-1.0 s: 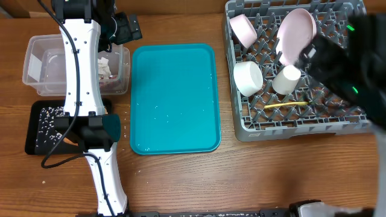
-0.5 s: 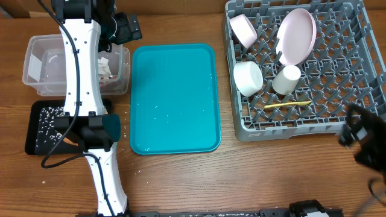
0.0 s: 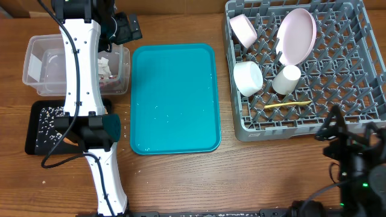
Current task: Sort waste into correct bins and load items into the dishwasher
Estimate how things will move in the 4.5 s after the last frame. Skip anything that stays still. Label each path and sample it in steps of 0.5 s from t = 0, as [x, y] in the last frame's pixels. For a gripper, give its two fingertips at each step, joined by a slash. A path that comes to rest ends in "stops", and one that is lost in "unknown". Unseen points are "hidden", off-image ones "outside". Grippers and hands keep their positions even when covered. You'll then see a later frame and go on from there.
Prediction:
robot's left gripper: [110, 47]/[140, 36] [110, 47]/[139, 36] [110, 48]/[139, 36] [109, 48]/[138, 37] [86, 4]/outside [93, 89]/[130, 90] [107, 123]/[140, 125] [109, 127]/[141, 129] stops
robot's right gripper: [334, 106]/[370, 121] [298, 116]/[328, 121] [293, 118]/[322, 123] stops

